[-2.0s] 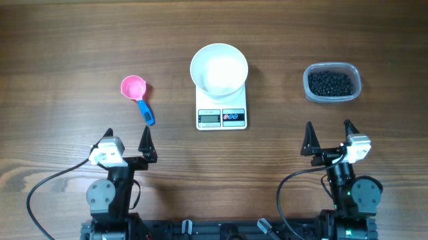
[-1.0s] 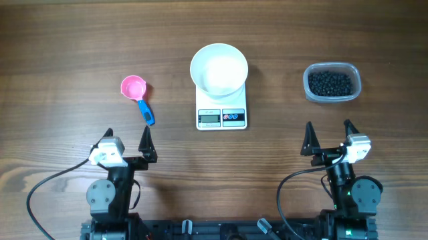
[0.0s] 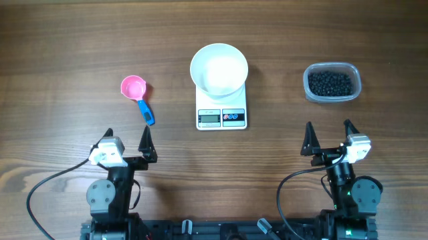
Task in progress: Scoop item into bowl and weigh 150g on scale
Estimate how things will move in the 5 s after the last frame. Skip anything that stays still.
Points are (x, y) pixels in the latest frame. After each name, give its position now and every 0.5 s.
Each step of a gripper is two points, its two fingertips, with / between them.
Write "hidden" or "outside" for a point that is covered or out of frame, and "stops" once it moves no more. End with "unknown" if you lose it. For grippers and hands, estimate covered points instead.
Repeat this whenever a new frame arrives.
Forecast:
left gripper: (110, 129)/(147, 126) (110, 129)/(147, 126) (110, 129)/(147, 126) (110, 129)/(147, 126) (110, 129)/(147, 126) (110, 129)/(147, 126) (110, 129)/(147, 126) (112, 129)/(148, 126) (123, 117)/(153, 119) (136, 69)/(147, 90) (127, 64)/(136, 82)

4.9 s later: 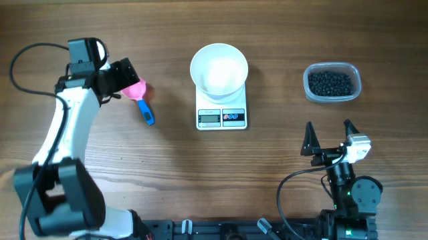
pink scoop with blue handle: (138, 97) (138, 97) (138, 92) (139, 81) (170, 97) (189, 106) (190, 106) (196, 103) (202, 98) (208, 100) (207, 101)
left gripper: (127, 61)/(137, 80) (128, 75)/(134, 88) (130, 79)/(133, 85) (124, 73)/(129, 79) (154, 90)/(158, 96) (171, 100)/(175, 105) (173, 100)/(177, 104) (178, 98)/(182, 104) (184, 96)/(188, 102) (191, 97)/(193, 104) (190, 97)/(192, 103)
right gripper: (309, 122)/(347, 120) (309, 122)/(347, 120) (309, 122)/(347, 120) (309, 122)/(347, 120) (309, 122)/(346, 120) (305, 123)/(333, 123) (297, 124)/(308, 123) (272, 115)/(275, 112) (231, 108)/(232, 104) (213, 105)/(214, 102) (211, 101)/(211, 97)

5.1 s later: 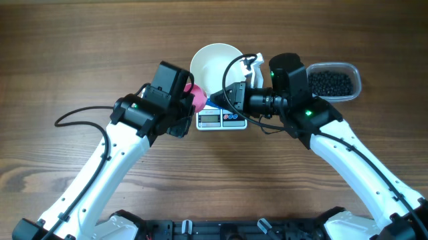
pink scoop with blue handle: (206, 101) (207, 100) (210, 100) (217, 102) (239, 101) (259, 99) (295, 102) (318, 109) (318, 112) stops
left gripper: (189, 97)/(192, 103) (190, 97)/(193, 103) (192, 95)/(191, 111) (198, 92)/(184, 132) (204, 96)/(182, 134) (204, 109)/(186, 134) (221, 116)/(213, 127) (237, 116)/(234, 121) stops
right gripper: (211, 100)/(211, 96) (212, 101)/(213, 97) (216, 102)/(216, 99) (222, 104)/(222, 100) (244, 103)/(246, 100) (267, 103)/(268, 100) (301, 107)/(302, 104) (322, 114)/(324, 110) (322, 118)/(324, 114) stops

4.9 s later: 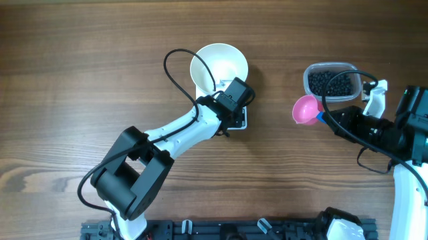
left gripper: (240, 118)/(237, 122) (241, 118)/(237, 122) (241, 118)/(237, 122) (240, 118)/(237, 122) (236, 121)/(232, 127) (227, 128)/(220, 140) (212, 126)/(199, 147) (195, 130)/(179, 155) (195, 136)/(177, 158) stops

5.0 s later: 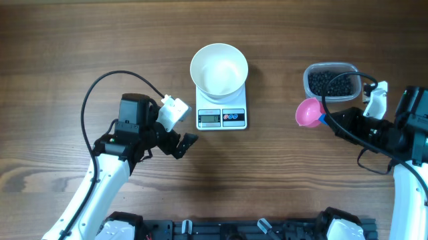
pink scoop with blue handle: (320, 115) (335, 98) (350, 80) (356, 71) (350, 75) (343, 79) (336, 81) (342, 82) (340, 77) (293, 71) (246, 64)
right gripper: (324, 121)/(326, 117) (338, 102)/(340, 98) (352, 84)/(354, 80) (357, 74)/(359, 70) (350, 77)/(351, 73) (343, 81)/(343, 77) (336, 82)/(336, 78) (345, 84)/(345, 80) (347, 80)/(347, 77) (302, 73)/(302, 69) (256, 65)/(256, 62)

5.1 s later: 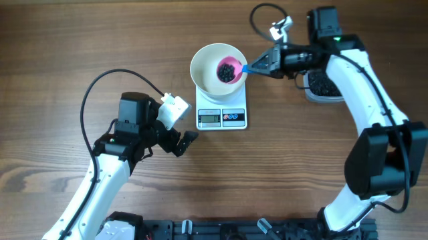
pink scoop with blue handle: (239, 69) (225, 65) (224, 55) hidden hidden hidden (333, 82) (333, 82) (335, 84) (338, 85) (312, 81)
right gripper: (248, 70)/(248, 67) (227, 67)/(227, 63) (223, 59)/(227, 57) (239, 65)/(241, 62) (348, 70)/(348, 66) (338, 76)/(338, 72) (331, 82)/(331, 78) (333, 84)/(333, 80) (336, 86)/(336, 82) (344, 89)/(345, 85) (322, 85)/(322, 81)

